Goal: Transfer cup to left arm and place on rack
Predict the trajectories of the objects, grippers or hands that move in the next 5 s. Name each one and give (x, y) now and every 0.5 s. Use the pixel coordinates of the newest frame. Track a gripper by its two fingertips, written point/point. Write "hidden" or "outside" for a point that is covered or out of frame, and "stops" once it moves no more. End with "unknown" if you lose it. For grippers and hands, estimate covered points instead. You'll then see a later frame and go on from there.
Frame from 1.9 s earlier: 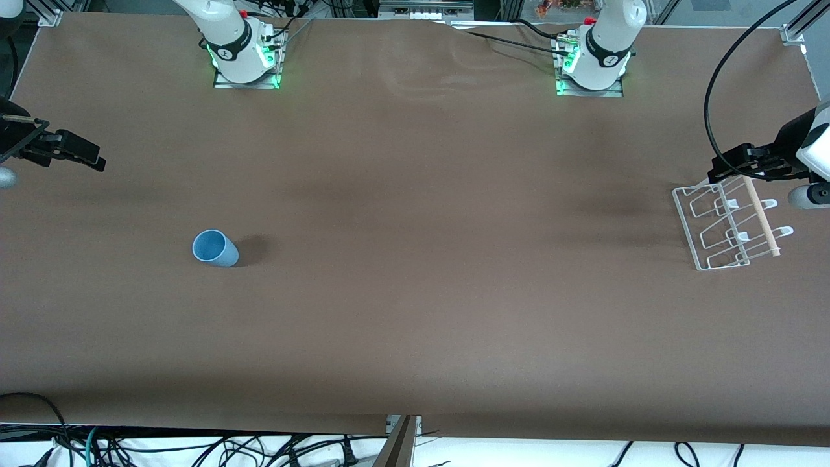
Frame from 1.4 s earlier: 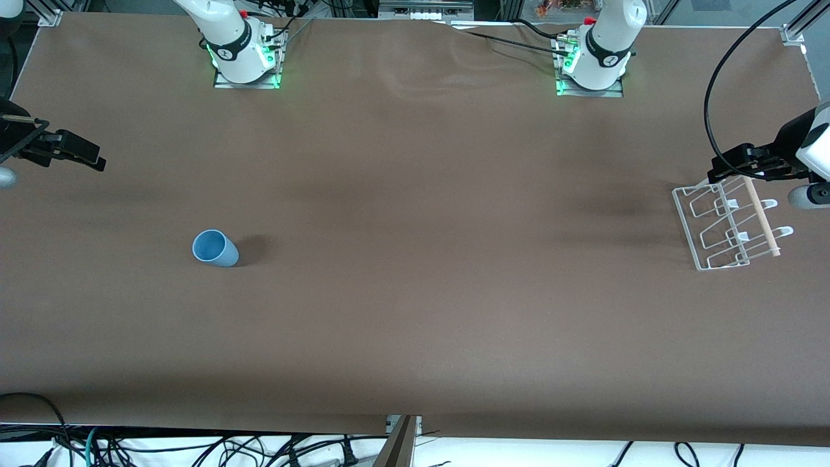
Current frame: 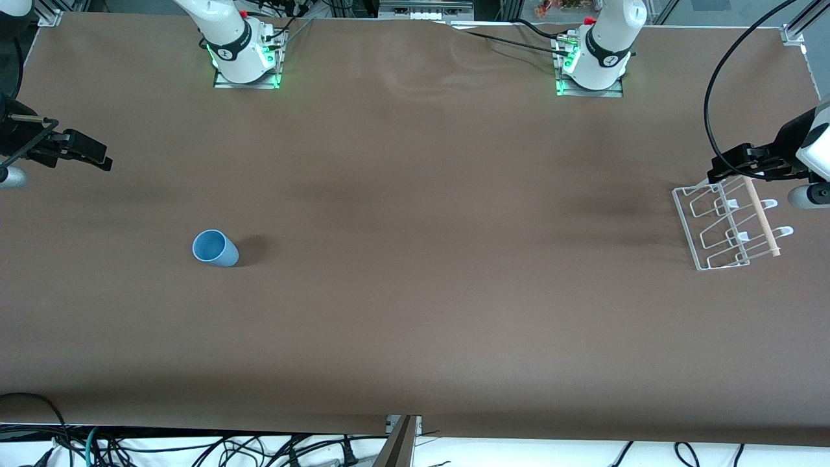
blue cup: (215, 248) (215, 248) (215, 248) (215, 248) (215, 248) (215, 248) (215, 248) (215, 248) (234, 248) (306, 241) (384, 234)
robot's left gripper: (710, 178)/(762, 175) (712, 179)/(764, 176) (715, 180)/(765, 177) (714, 181)/(765, 177) (712, 181)/(763, 178) (710, 181)/(761, 178) (710, 181)/(761, 178) (706, 184)/(756, 181) (686, 182)/(732, 188) (659, 164)/(688, 205) (578, 181)/(589, 229)
robot's right gripper: (58, 163)/(108, 166) (58, 161)/(108, 165) (58, 161)/(108, 164) (65, 167)/(114, 171) (102, 210)/(146, 213) (153, 246)/(191, 248) (177, 249)/(208, 250) (194, 249)/(197, 249) (202, 248)/(204, 248) (278, 237)/(280, 237) (367, 237)/(368, 237)

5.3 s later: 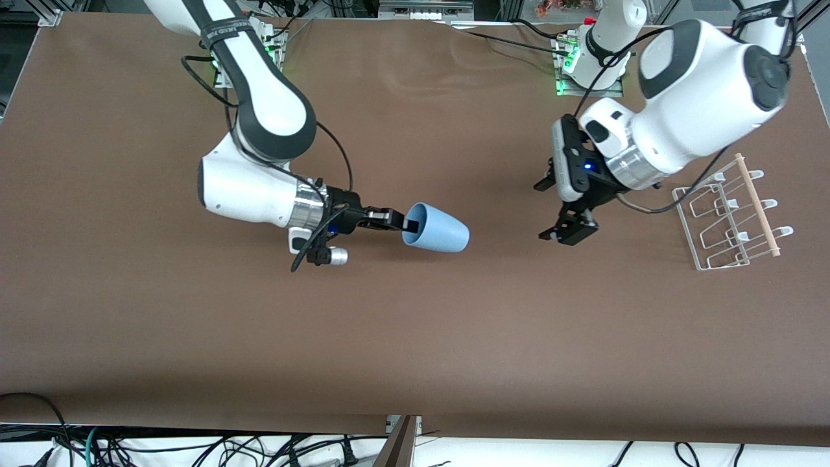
blue cup: (436, 230) (454, 221) (472, 213) (483, 207) (484, 206) (523, 211) hidden hidden (801, 201) (780, 174) (754, 160)
robot's left gripper: (538, 191)/(544, 236) (508, 196)/(511, 238) (490, 198)/(493, 237) (482, 198)/(488, 237) (482, 205)/(488, 236) (516, 203)/(522, 235) (642, 211)/(653, 243) (763, 192)/(781, 224) (795, 193)/(807, 224) (781, 157)/(788, 189) (760, 146)/(766, 175)
robot's right gripper: (414, 229)/(415, 229) (444, 219)/(445, 218) (463, 210)/(464, 210) (467, 208)/(469, 207) (468, 207)/(469, 207) (462, 209)/(476, 206) (426, 223)/(448, 218) (371, 226)/(400, 218) (279, 230)/(314, 221) (166, 215)/(208, 205) (68, 172)/(121, 165)

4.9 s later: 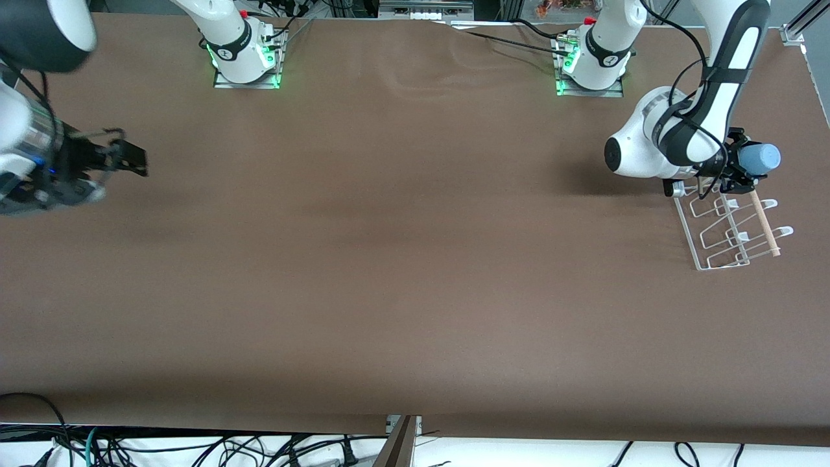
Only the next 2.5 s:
blue cup: (756, 160) (748, 163) (732, 171) hidden hidden (703, 188)
robot's left gripper: (763, 148)/(768, 177) (757, 151)/(761, 180) (740, 159)/(745, 186) (740, 166)/(750, 200) (748, 169)/(787, 195) (764, 171)/outside
robot's right gripper: (93, 183)/(145, 173) (39, 146)/(92, 150) (59, 153)/(109, 158) stops

